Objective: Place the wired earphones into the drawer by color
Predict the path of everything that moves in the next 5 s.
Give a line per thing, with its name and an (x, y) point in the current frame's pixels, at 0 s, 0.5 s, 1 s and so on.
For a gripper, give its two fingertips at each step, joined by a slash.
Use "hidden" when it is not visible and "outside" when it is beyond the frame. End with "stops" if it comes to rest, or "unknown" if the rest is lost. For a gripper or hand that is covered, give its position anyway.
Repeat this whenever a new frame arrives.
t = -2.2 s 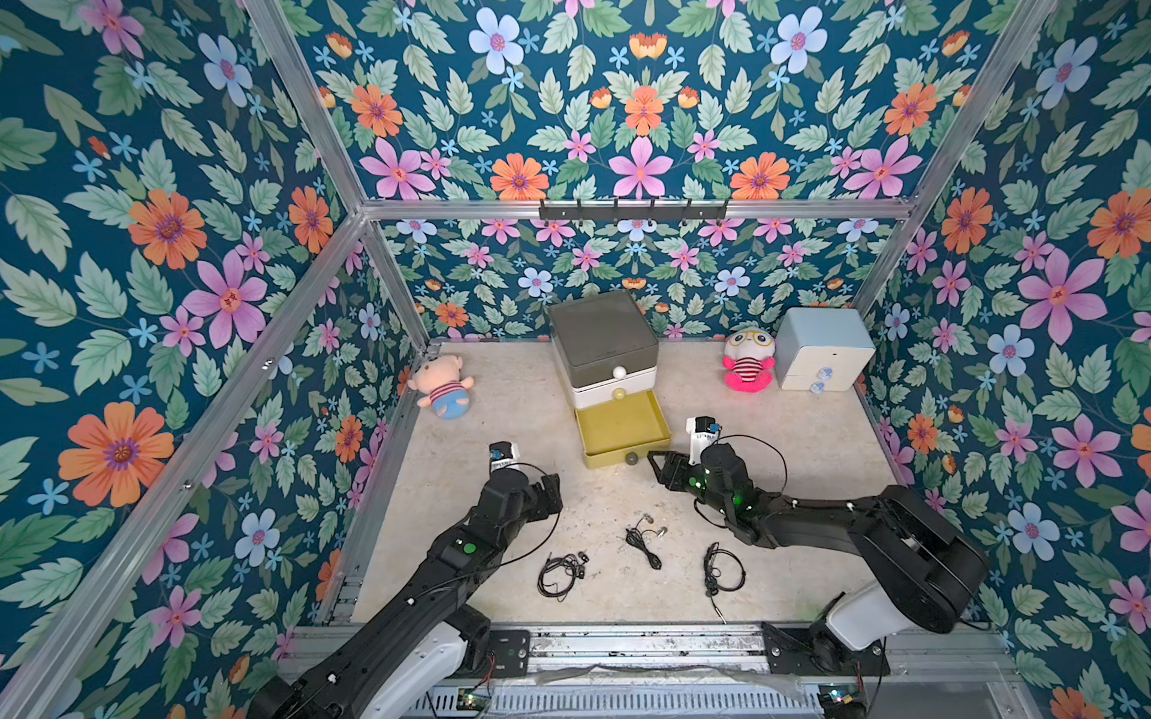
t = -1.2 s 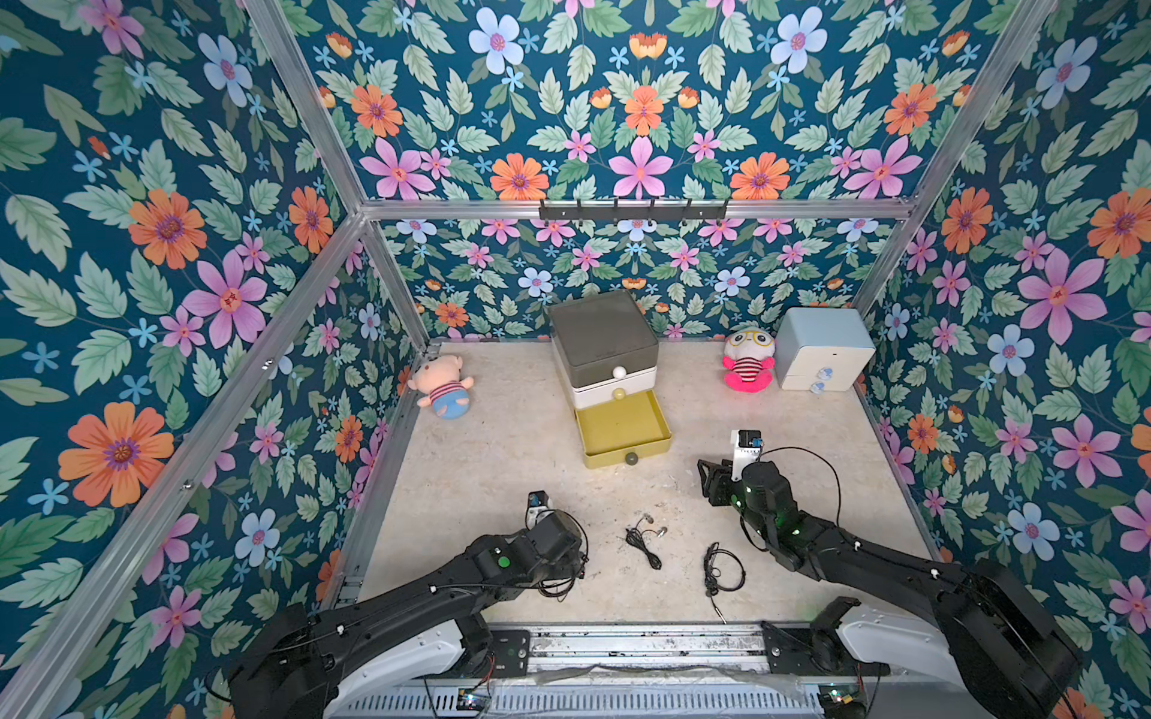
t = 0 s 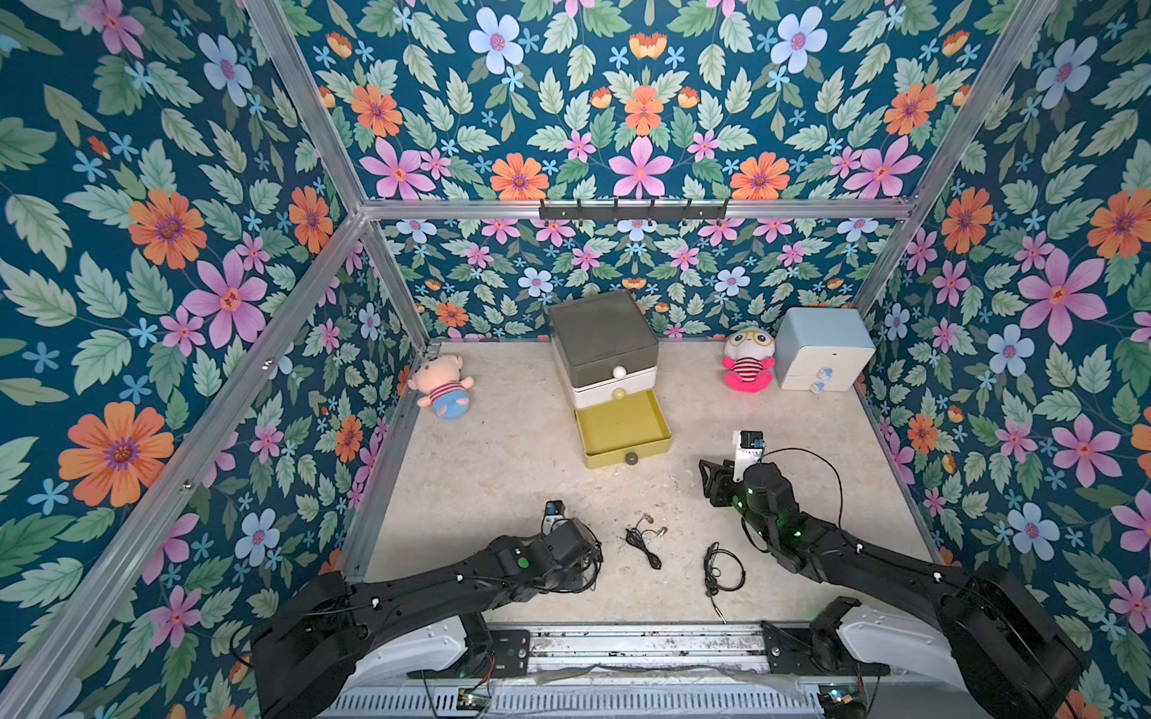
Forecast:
black coiled wired earphones: (568, 572) (574, 568) (579, 564) (595, 513) (604, 462) (609, 433) stops
left gripper: (574, 568)/(584, 572) (579, 564)/(588, 567) (584, 559)/(592, 563) (597, 505)/(605, 509) (602, 457)/(610, 460) (603, 431)/(611, 435) (602, 429)/(614, 435) (599, 428)/(619, 437) (566, 439)/(605, 446) (534, 449)/(591, 455) (528, 449)/(588, 457)
right gripper: (700, 460)/(727, 460) (700, 460)/(727, 460) (701, 460)/(728, 460) (704, 459)/(731, 459) (706, 458)/(733, 458) (708, 457)/(735, 458) (709, 457)/(736, 458) (710, 457)/(737, 457) (682, 482)/(709, 476) (654, 512)/(678, 501) (640, 532)/(659, 521)

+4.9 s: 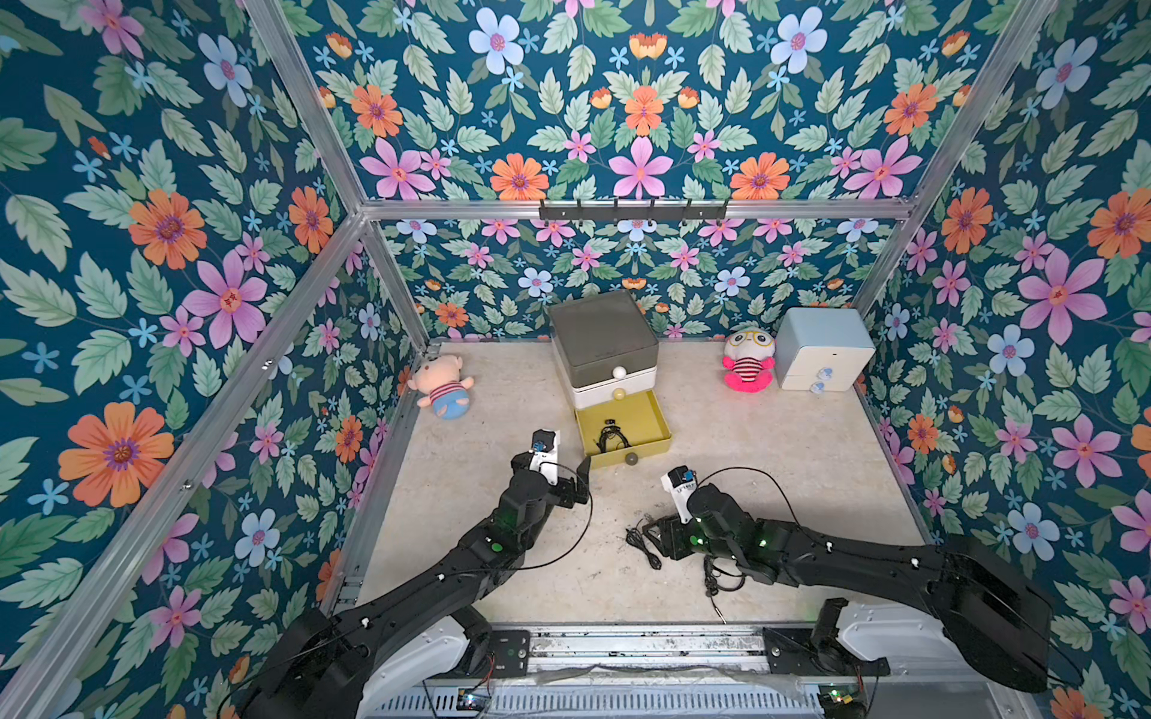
black bundled wired earphones: (644, 539) (644, 539) (644, 539) (642, 537) (652, 510) (661, 468) (647, 438) (638, 420) (637, 419) (628, 427) (628, 428)
right gripper: (642, 530)/(662, 519) (629, 541)/(647, 527) (631, 541)/(642, 532) (635, 537)/(641, 531) (649, 510)/(654, 505) (658, 468)/(664, 465) (645, 440)/(650, 436) (636, 422)/(642, 418) (633, 421)/(640, 415) (638, 419)/(654, 412) (669, 444)/(690, 437)

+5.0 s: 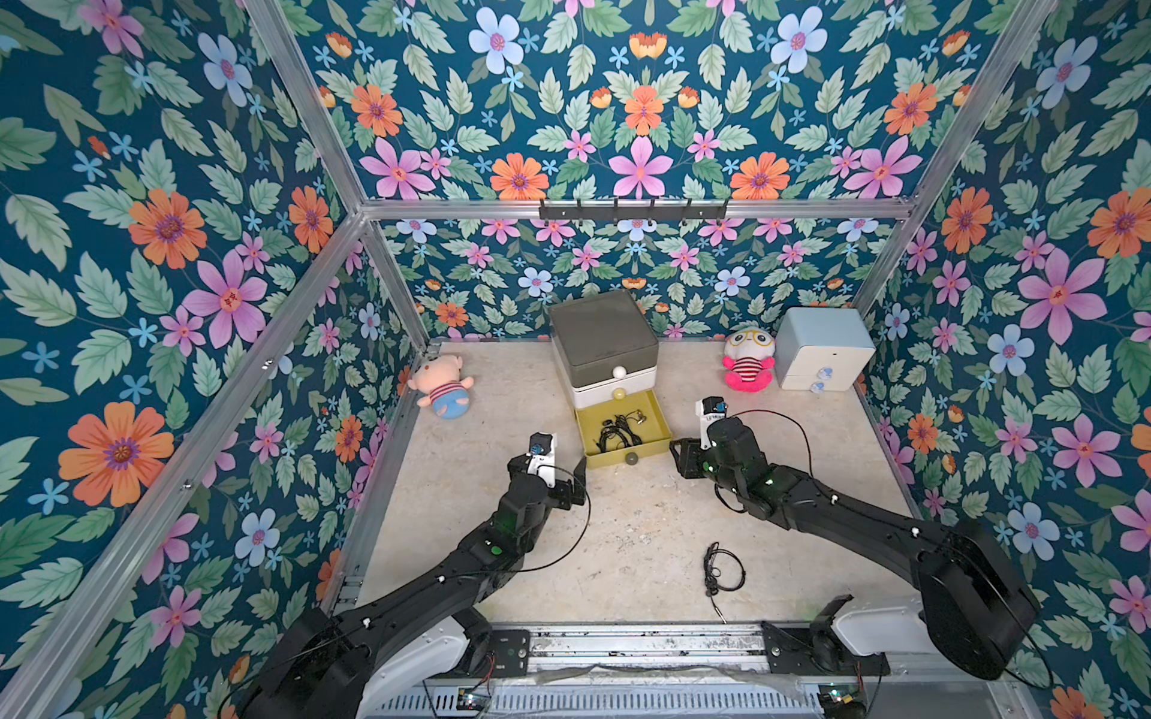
black looped wired earphones with protruding plug: (723, 572) (723, 572) (723, 572) (723, 572) (722, 572) (720, 571) (715, 568) (706, 538) (693, 491) (680, 446) (653, 423)
right gripper: (671, 446)/(692, 439) (690, 493)/(715, 486) (701, 535)/(725, 525) (701, 561)/(725, 550) (705, 570)/(723, 561) (709, 569)/(719, 564) (710, 566)/(717, 561) (699, 542)/(706, 536) (685, 496)/(692, 490) (671, 451)/(678, 446) (645, 430)/(652, 424)

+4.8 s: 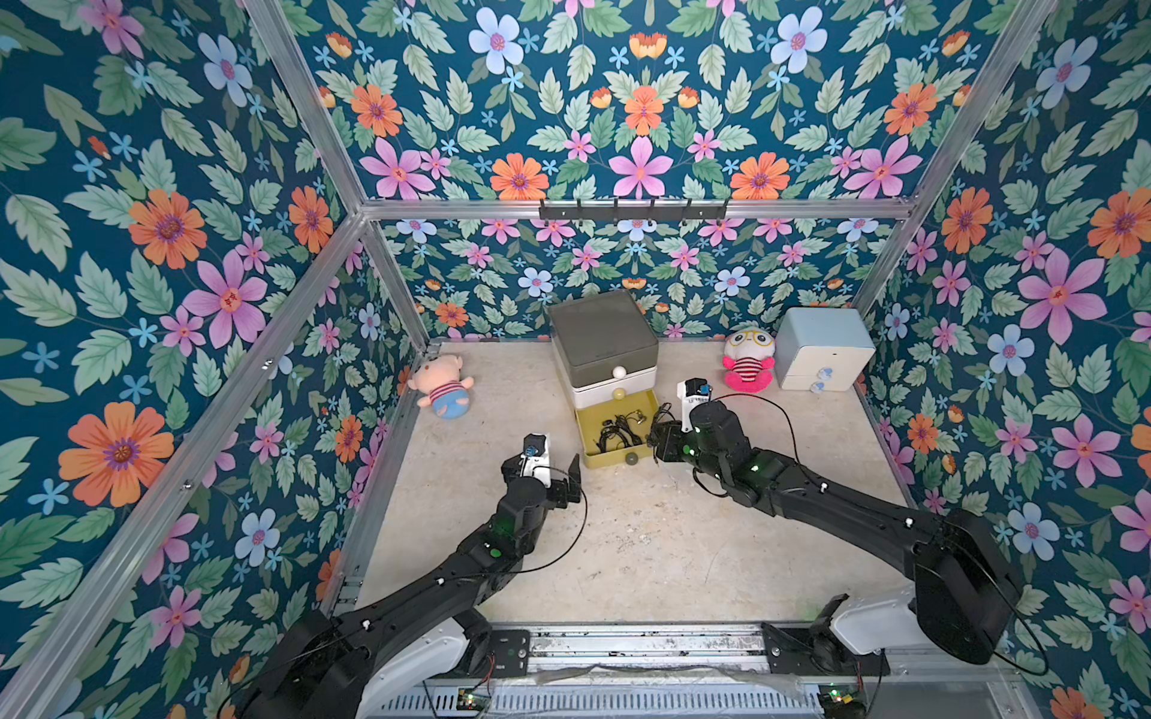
black looped wired earphones with protruding plug: (662, 430) (640, 415) (634, 414) (630, 416) (626, 421) stops
right gripper: (653, 435)/(660, 430) (634, 422)/(642, 417) (628, 421)/(636, 416) (623, 422)/(635, 412) (628, 421)/(646, 410) (635, 436)/(652, 428) (633, 454)/(646, 446) (628, 458)/(637, 453) stops

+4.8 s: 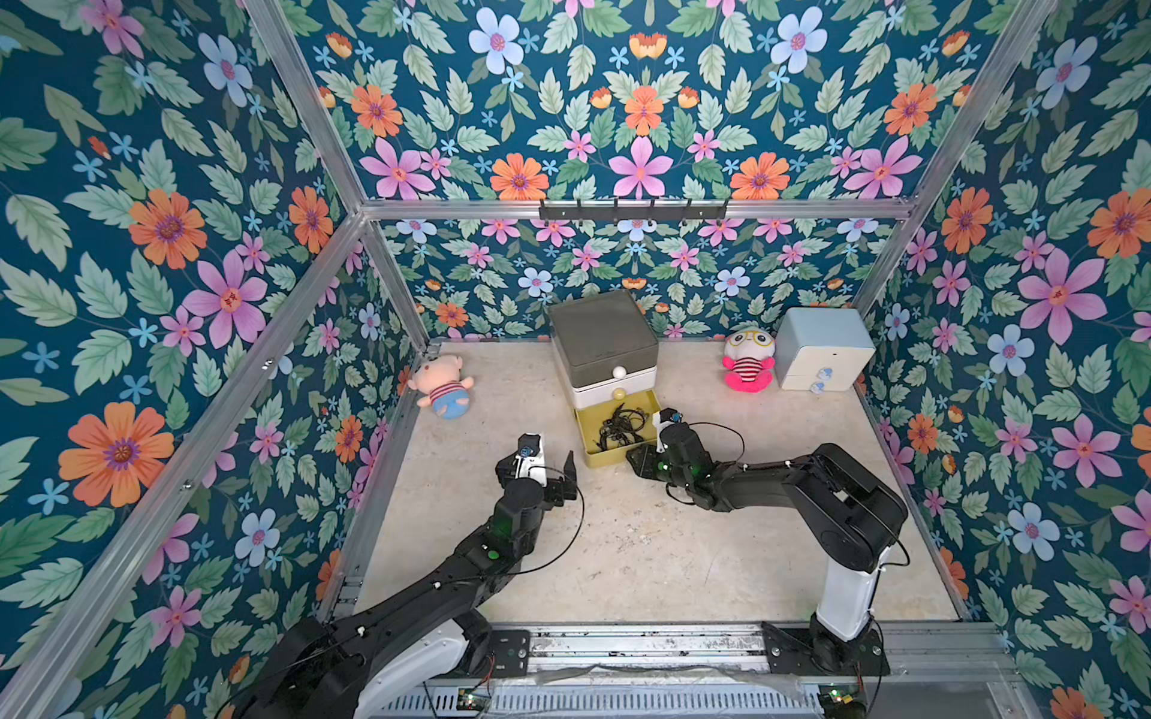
black coiled wired earphones: (613, 435) (612, 430) (611, 424) (607, 417) (604, 410) (602, 406) hidden hidden hidden hidden hidden
black bundled wired earphones: (628, 428) (626, 422) (624, 417) (620, 410) (616, 405) (615, 401) hidden hidden hidden hidden hidden
black looped wired earphones with protruding plug: (624, 424) (622, 420) (621, 415) (616, 408) (613, 403) (611, 399) hidden hidden hidden hidden hidden
yellow drawer: (622, 428) (620, 423) (619, 419) (616, 410) (615, 405) (613, 400) stops
right gripper: (628, 457)/(635, 453) (626, 450)/(633, 447) (624, 444)/(631, 440) (620, 433)/(627, 429) (616, 424)/(624, 420) (615, 418)/(622, 414) (614, 414)/(623, 410) (622, 417)/(636, 415) (631, 420)/(648, 420) (642, 424)/(664, 425) (677, 428)/(710, 439)

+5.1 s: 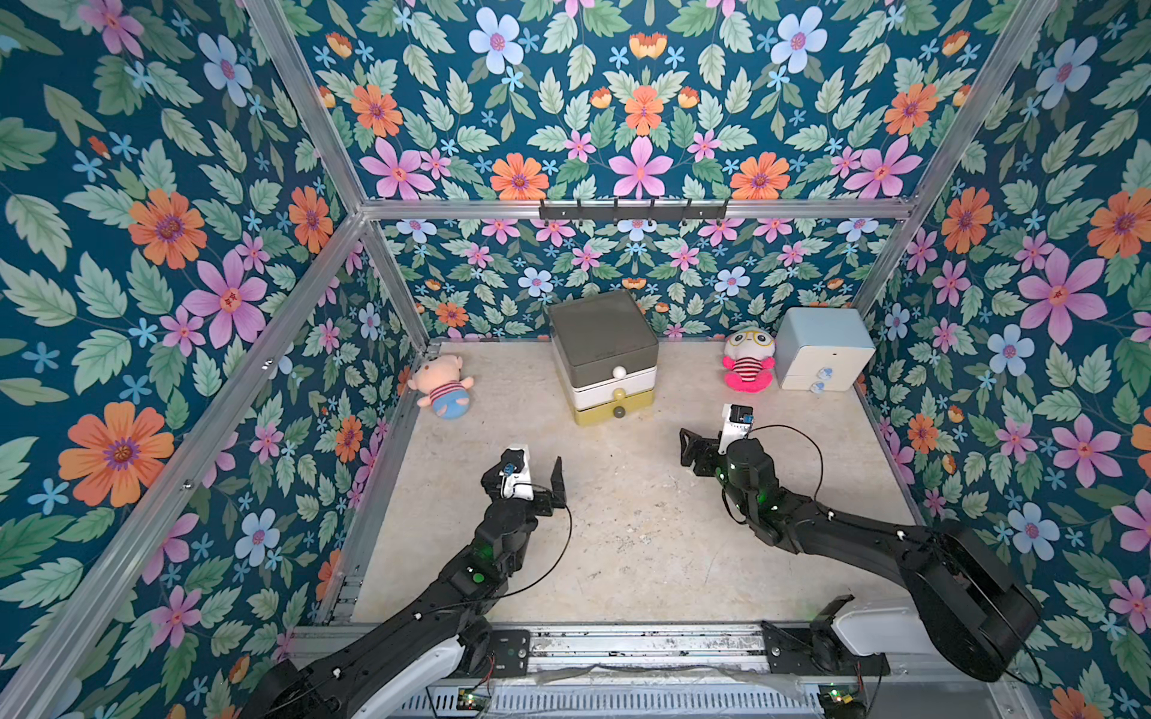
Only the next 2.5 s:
left gripper: (495, 464)/(559, 457) (487, 449)/(549, 444) (469, 433)/(525, 431) (459, 430)/(513, 427) (453, 435)/(507, 429) (450, 439)/(504, 430)
right gripper: (682, 428)/(716, 440) (730, 433)/(770, 453) (770, 436)/(812, 458) (788, 436)/(832, 460) stops

